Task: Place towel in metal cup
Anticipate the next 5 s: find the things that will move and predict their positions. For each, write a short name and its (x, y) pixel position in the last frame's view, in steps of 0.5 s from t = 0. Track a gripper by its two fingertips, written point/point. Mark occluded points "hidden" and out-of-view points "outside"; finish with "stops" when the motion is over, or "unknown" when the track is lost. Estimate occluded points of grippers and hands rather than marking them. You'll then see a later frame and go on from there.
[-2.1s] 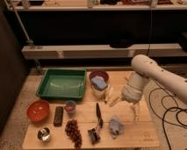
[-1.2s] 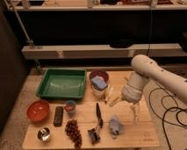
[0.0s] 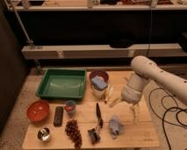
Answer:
grey-blue towel: (116, 127) (116, 127) (116, 127) (116, 127) (116, 127) (117, 128) (117, 129) (118, 119) (110, 111) (95, 104) (84, 97)
robot's right gripper: (131, 123)/(110, 108) (127, 129)/(109, 114) (128, 133)/(109, 117) (129, 134)/(110, 117) (128, 136)/(110, 119) (122, 133)/(111, 123) (115, 129)/(114, 128) (116, 121)/(115, 120) (109, 108)/(108, 107) (91, 107)/(90, 106) (82, 98)/(80, 97)

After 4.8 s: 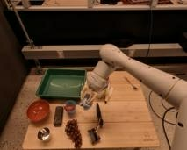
grey-blue towel: (86, 99) (81, 94) (79, 94) (67, 99) (54, 109) (40, 119) (47, 124) (49, 124) (43, 130) (35, 137) (35, 136)
robot's right gripper: (84, 101)/(82, 100) (81, 95)/(79, 95) (80, 95)/(79, 95) (67, 99)/(65, 99) (39, 111)/(37, 111) (36, 122)/(34, 122) (51, 128)/(49, 129) (51, 128)/(49, 129) (40, 137)/(38, 137) (37, 143)/(35, 143) (37, 140)/(36, 141)

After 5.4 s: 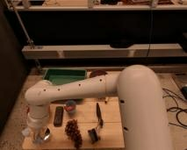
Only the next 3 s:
grey-blue towel: (34, 135) (35, 134) (37, 133) (39, 132) (41, 133) (40, 132) (41, 131)
robot's right gripper: (36, 139)/(34, 140) (37, 137)/(35, 138) (38, 136)/(36, 137) (41, 136)/(39, 136) (42, 135)/(40, 137) (48, 131)/(33, 139) (52, 127)/(28, 138)

